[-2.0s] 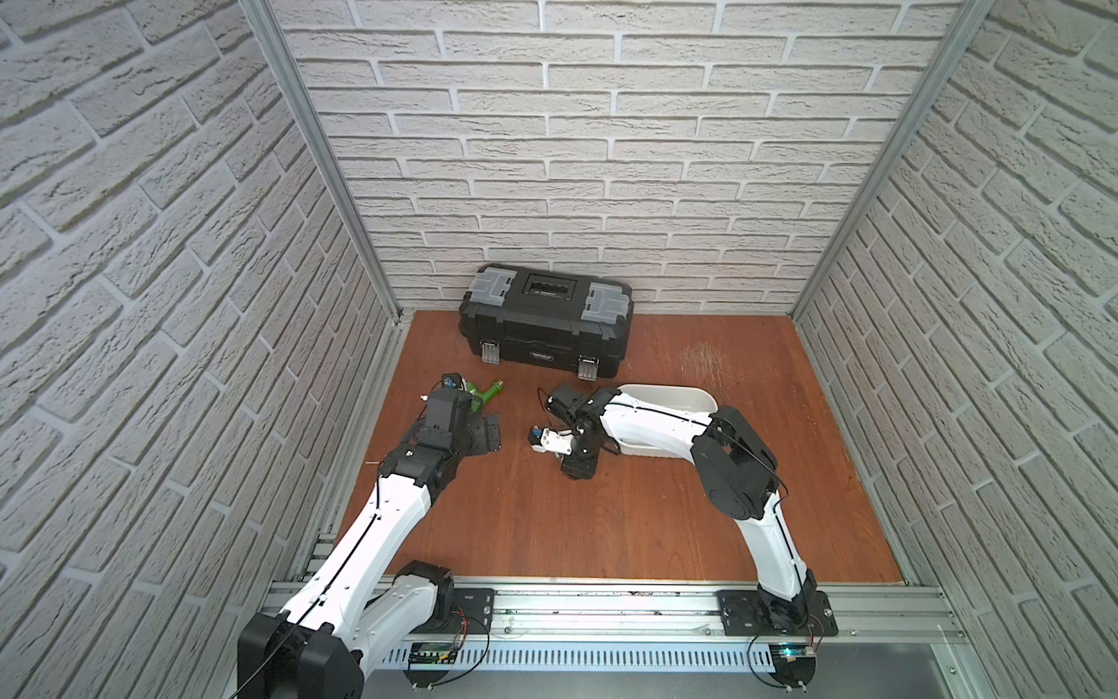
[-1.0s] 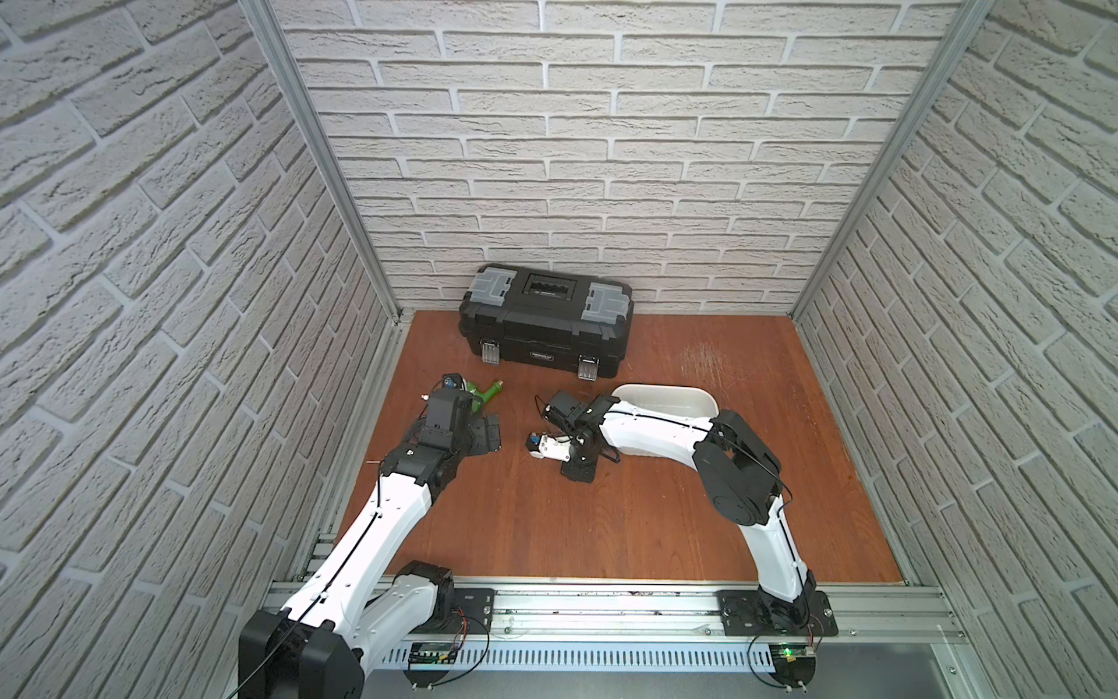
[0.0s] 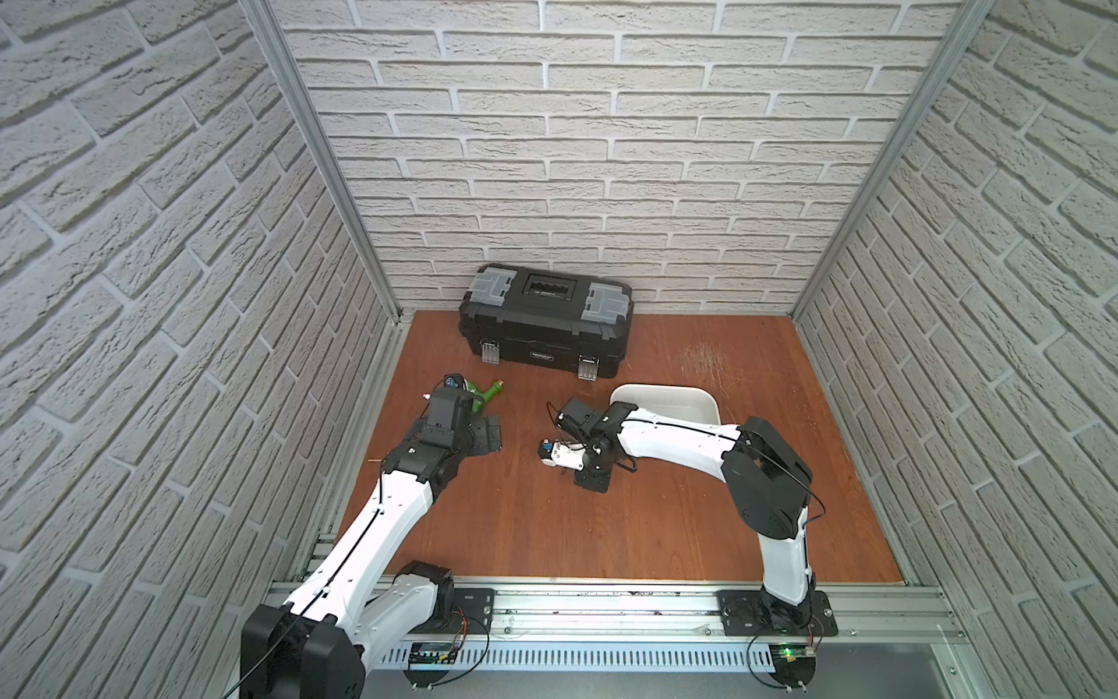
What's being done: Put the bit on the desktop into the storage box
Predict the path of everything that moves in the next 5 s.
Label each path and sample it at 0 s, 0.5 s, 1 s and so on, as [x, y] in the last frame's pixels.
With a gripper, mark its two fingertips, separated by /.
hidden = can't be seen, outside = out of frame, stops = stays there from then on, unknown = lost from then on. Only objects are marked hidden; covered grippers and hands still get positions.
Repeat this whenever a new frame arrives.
robot's right gripper: [585, 484]/[586, 479] [613, 426]/[616, 422] [661, 400]/[664, 398] [668, 405]/[672, 403] [667, 417]/[671, 416] [667, 423]/[671, 421] [663, 425]/[676, 419] [657, 413]/[677, 403] [607, 411]/[627, 392] [574, 440]/[585, 424] [570, 445]/[578, 433]

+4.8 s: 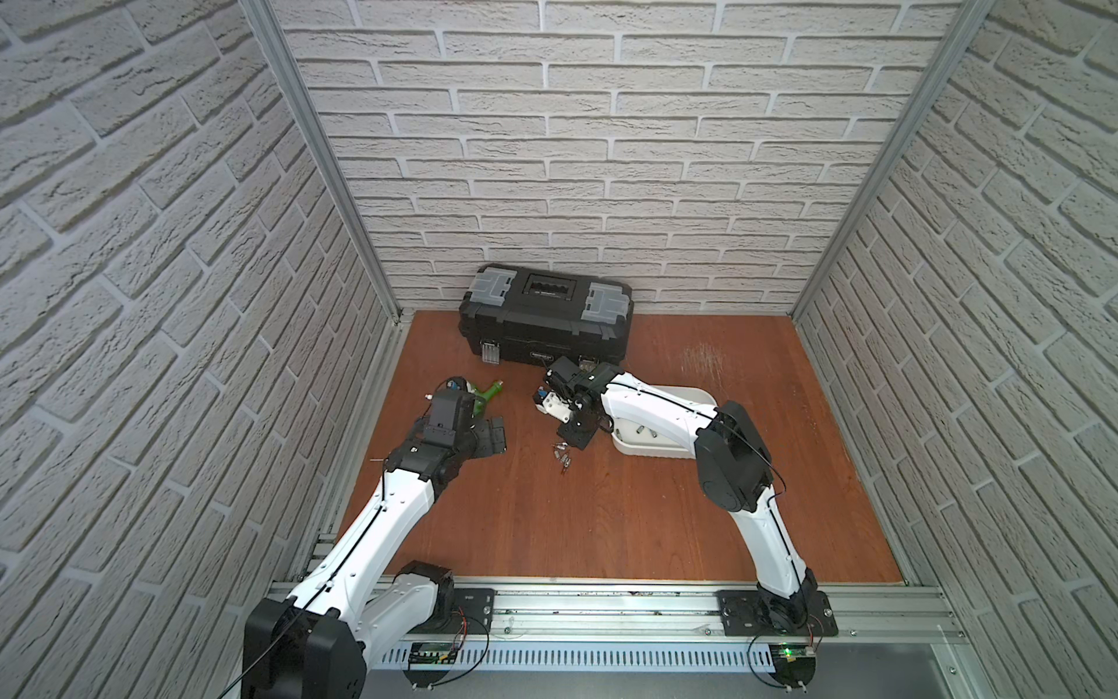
small metal bit: [566, 465] [567, 466] [567, 467] [568, 472] [570, 486] [566, 501] [560, 514] [549, 523] [539, 529] [530, 533] [524, 535]
robot's right gripper: [570, 444]/[580, 430] [570, 445]/[576, 436] [568, 446]/[574, 437] [568, 449]/[573, 441] [566, 446]/[568, 443] [567, 446]/[570, 442] [580, 426]/[583, 422] [628, 407]/[632, 404] [663, 413]/[667, 410] [676, 415]/[680, 412] [674, 427]/[678, 424]

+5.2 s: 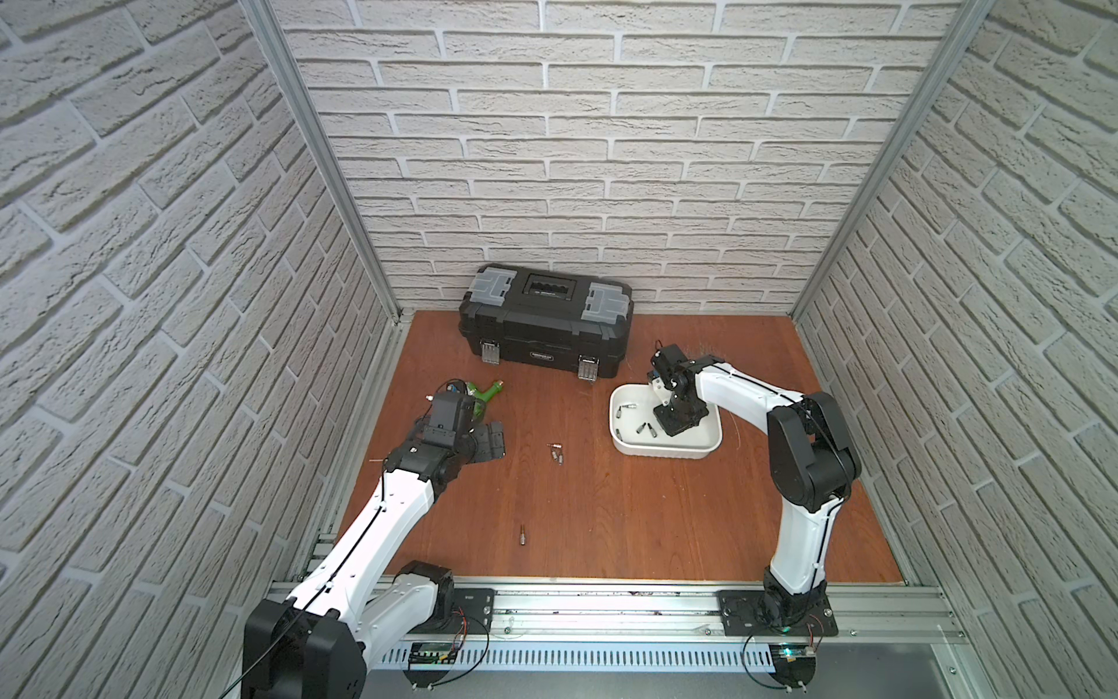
robot's left gripper: [454, 442]/[498, 434] [453, 442]/[498, 434] [457, 444]/[501, 436] [475, 468]/[520, 464] [494, 502]/[536, 506] [506, 522]/[536, 524] [515, 535]/[537, 536] [524, 536]/[537, 537] [526, 538]/[532, 538] [530, 523]/[535, 524] [563, 459]/[569, 461]
robot's right gripper: [673, 429]/[678, 427] [671, 432]/[679, 428] [669, 421]/[689, 412] [676, 408]/[712, 395] [700, 394]/[746, 388] [702, 396]/[748, 390] [702, 397]/[748, 391] [703, 399]/[749, 393] [703, 398]/[749, 393] [710, 397]/[757, 392] [716, 394]/[766, 391]

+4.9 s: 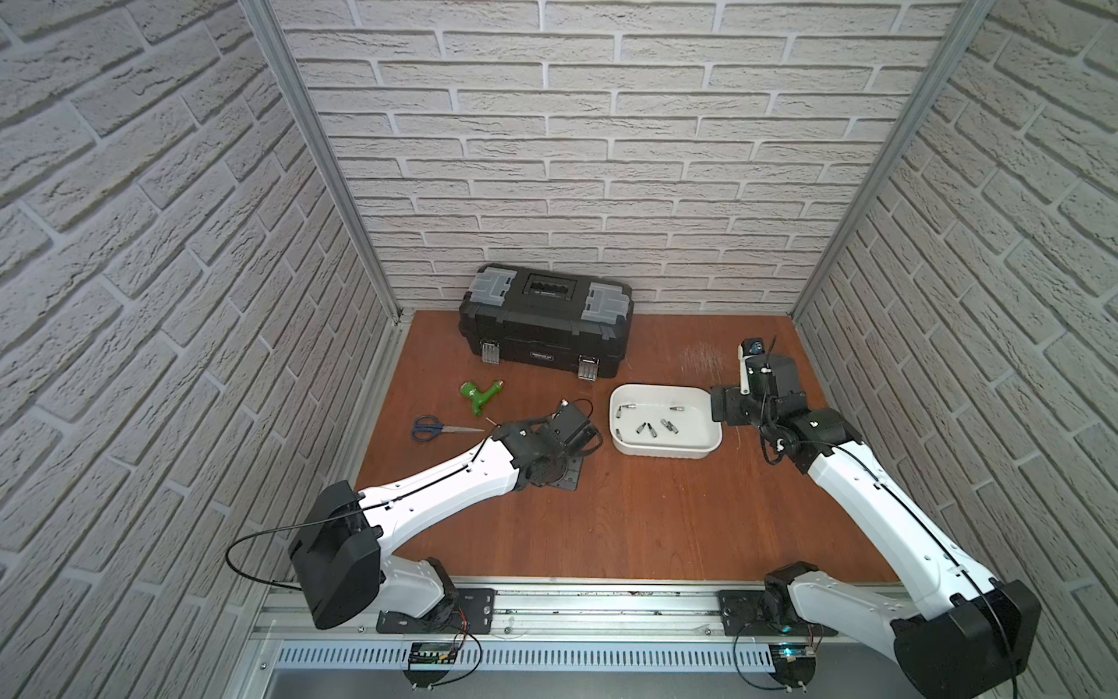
robot's left gripper: [558, 468]/[563, 469] [599, 415]/[604, 417] [631, 405]/[635, 408] [643, 409]/[647, 412] [645, 411]/[649, 414] [638, 404]/[658, 416] [622, 392]/[648, 409] [567, 399]/[603, 419] [516, 419]/[558, 429] [526, 438]/[551, 443] [553, 444]/[569, 449]

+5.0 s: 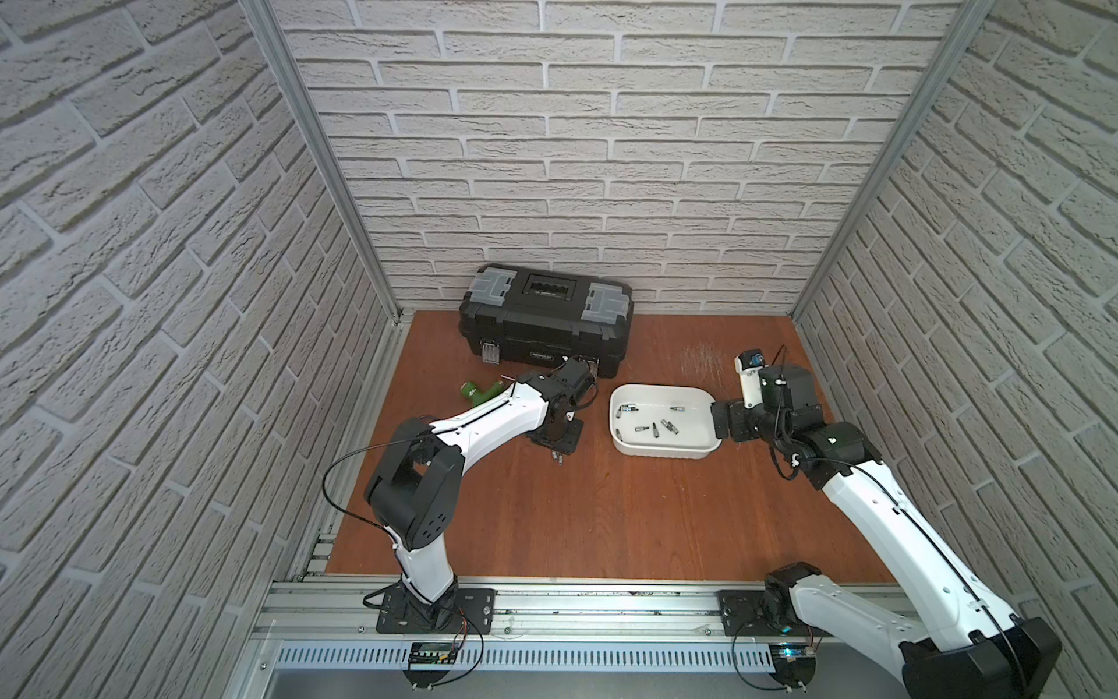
robot's left gripper: [551, 442]/[568, 448] [561, 453]/[572, 456] [559, 454]/[569, 457] [550, 454]/[560, 457] [549, 452]/[558, 454] [550, 451]/[558, 453] [549, 453]/[558, 456] [549, 454]/[559, 456] [549, 457]/[556, 459] [549, 455]/[554, 456] [570, 419]/[575, 421]

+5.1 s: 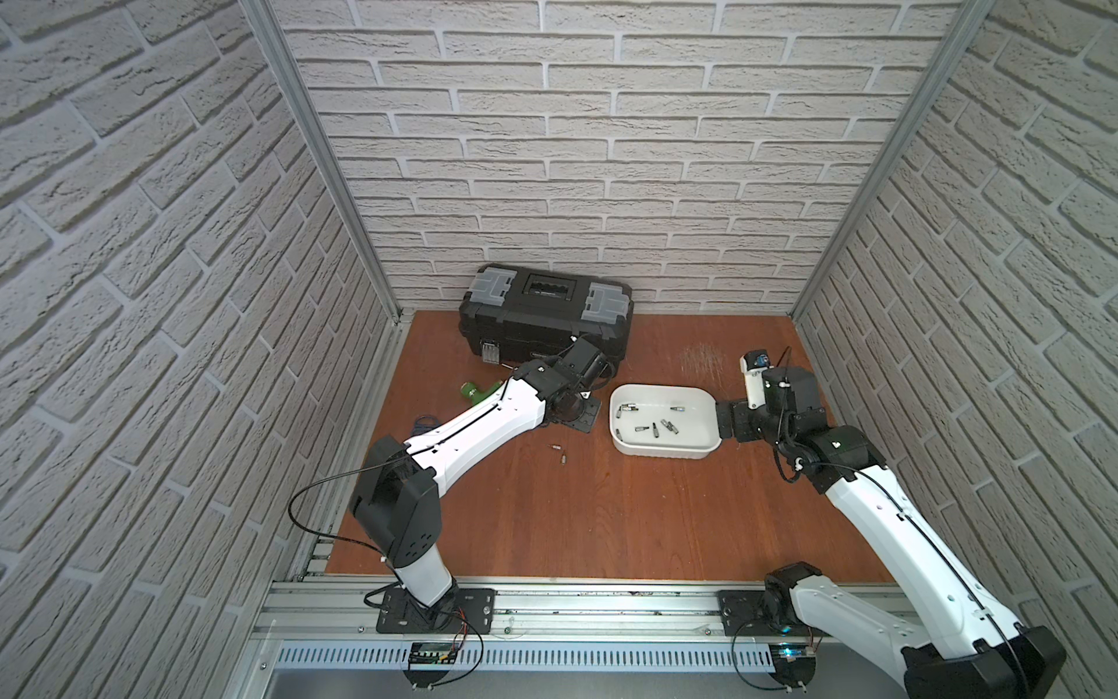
small metal bit: [557, 447] [554, 453] [550, 458] hidden hidden hidden hidden [535, 472] [535, 472] [536, 470] hidden
robot's left gripper: [577, 413]/[582, 415] [609, 392]/[613, 394] [639, 388]/[644, 391] [648, 397]/[652, 400] [655, 407]/[659, 410] [650, 415]/[655, 418] [645, 411]/[660, 421] [626, 391]/[659, 413] [562, 398]/[605, 415] [511, 448]/[556, 441] [517, 474]/[543, 462]

